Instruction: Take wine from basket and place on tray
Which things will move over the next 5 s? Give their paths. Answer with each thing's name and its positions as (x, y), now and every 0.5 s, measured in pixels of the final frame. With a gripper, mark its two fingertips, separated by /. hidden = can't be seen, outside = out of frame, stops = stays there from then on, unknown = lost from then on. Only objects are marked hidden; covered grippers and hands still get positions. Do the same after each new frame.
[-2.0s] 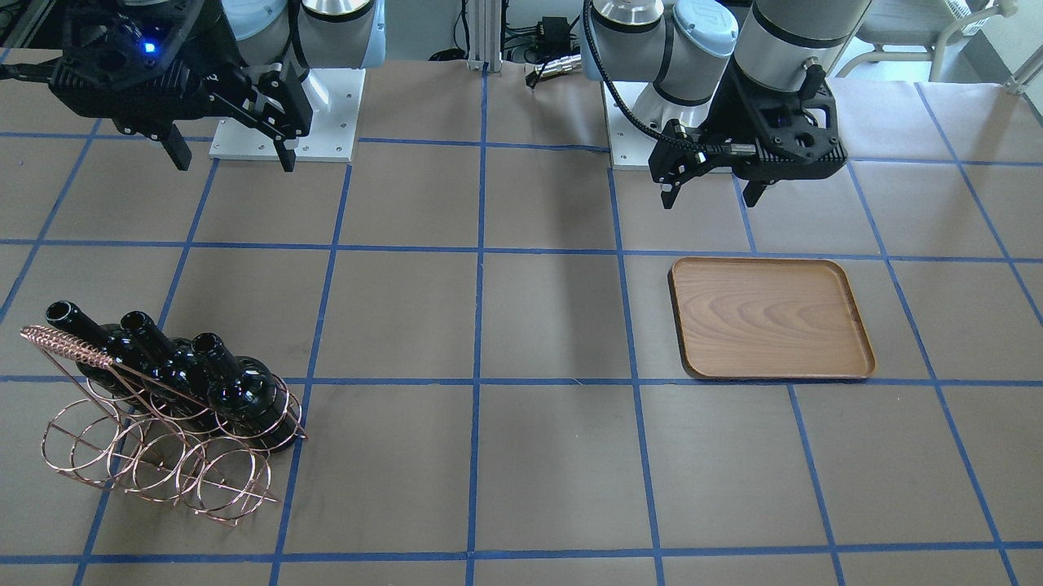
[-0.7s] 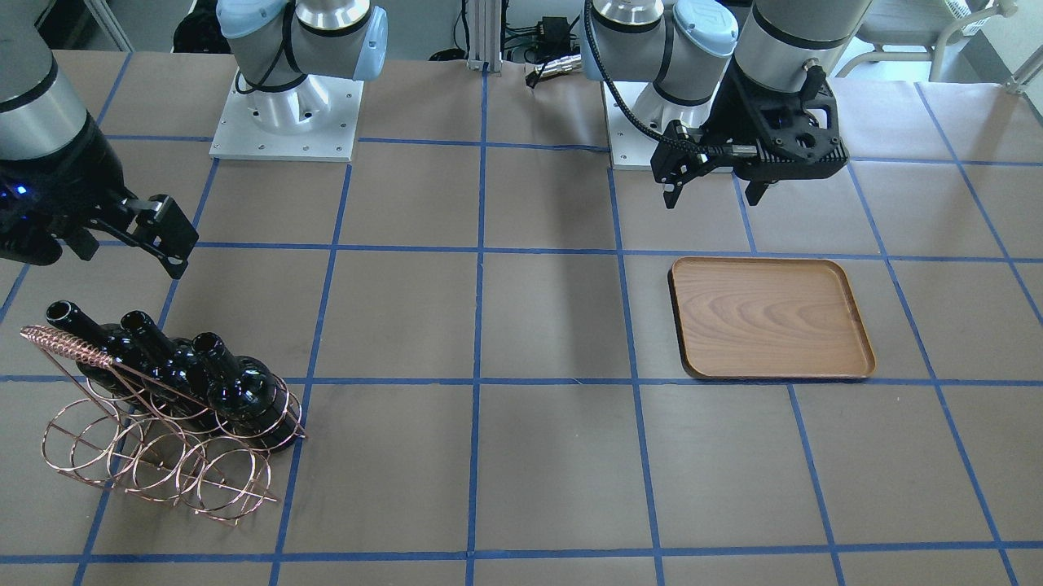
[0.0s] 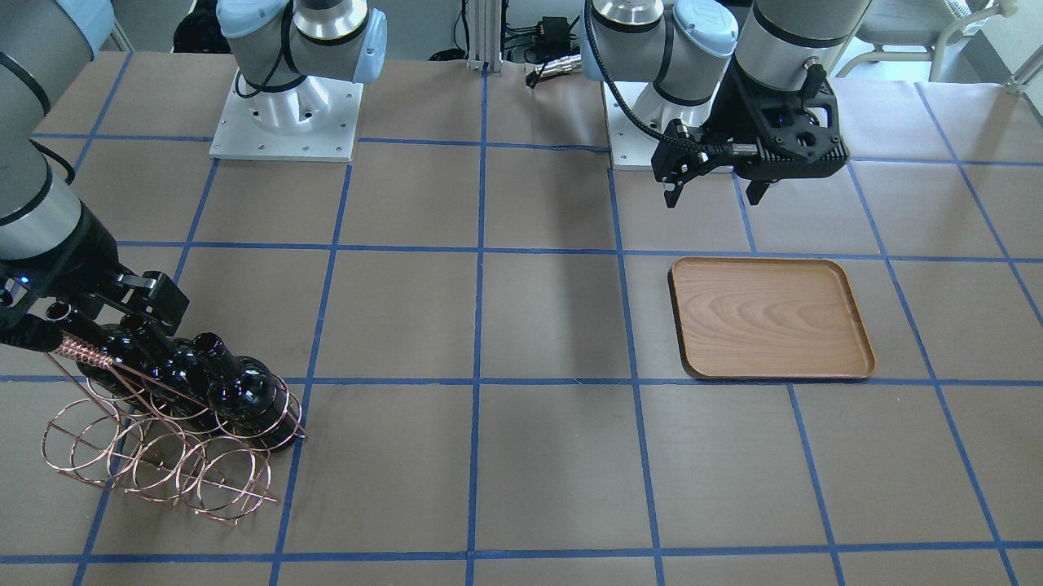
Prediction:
dark wine bottle: (176, 368) (176, 368) (176, 368) (176, 368) (176, 368) (161, 341) (134, 291) (273, 275) (436, 264) (508, 266) (527, 275)
robot's left gripper: (748, 200)/(673, 203) (748, 201)/(672, 204) (747, 200)/(672, 204) (746, 202)/(672, 206) (744, 204)/(671, 207) (745, 206)/(671, 209) (746, 206)/(672, 209) (750, 205)/(676, 209) (753, 198)/(679, 202) (759, 197)/(684, 201) (775, 201)/(701, 204)
robot's right gripper: (172, 328)/(102, 312) (179, 339)/(125, 328) (178, 339)/(131, 330) (179, 341)/(132, 332) (177, 340)/(138, 333) (160, 338)/(132, 333) (108, 245)/(73, 240) (253, 165)/(220, 160) (464, 200)/(436, 197) (536, 230)/(511, 225) (554, 243)/(531, 238)

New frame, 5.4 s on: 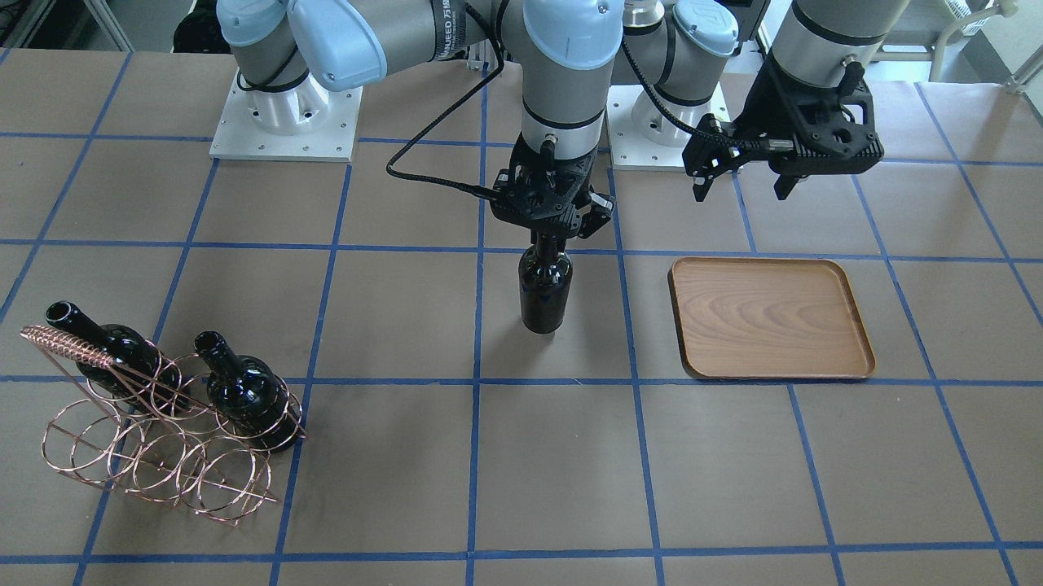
robot's left gripper: (775, 194)/(701, 197) (791, 194)/(716, 199) (796, 197)/(721, 204) (794, 203)/(719, 210) (745, 211)/(670, 214) (645, 192)/(570, 187) (593, 219)/(524, 210) (582, 243)/(519, 234) (578, 239)/(526, 231) (567, 236)/(534, 231) (560, 229)/(539, 226)
robot's right gripper: (558, 245)/(535, 239) (557, 245)/(535, 238) (567, 247)/(530, 234) (479, 249)/(403, 236) (290, 178)/(197, 170) (277, 166)/(184, 157) (280, 171)/(189, 163) (280, 175)/(189, 167) (295, 185)/(206, 181) stops

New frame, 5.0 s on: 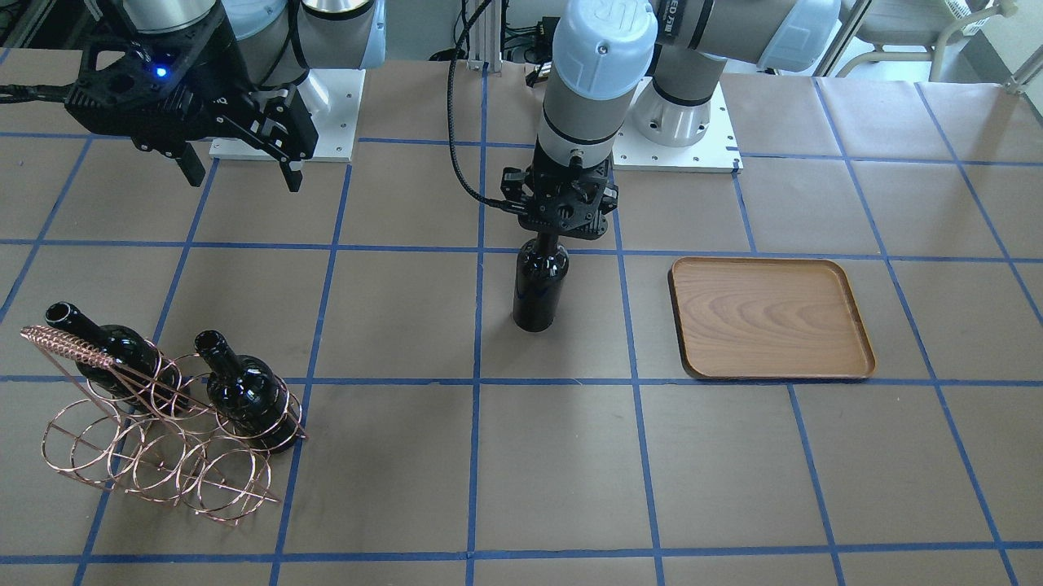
dark wine bottle: (539, 278) (628, 282) (716, 285) (786, 289) (791, 291) (795, 293) stops
robot's left gripper: (560, 229)/(539, 226) (600, 226)/(577, 223) (740, 230)/(716, 228) (842, 232)/(820, 230) (849, 240)/(828, 238) (846, 244)/(826, 242) (872, 240)/(821, 237) (881, 220)/(812, 221) (767, 184)/(690, 184) (706, 161)/(627, 155) (690, 169)/(613, 161)

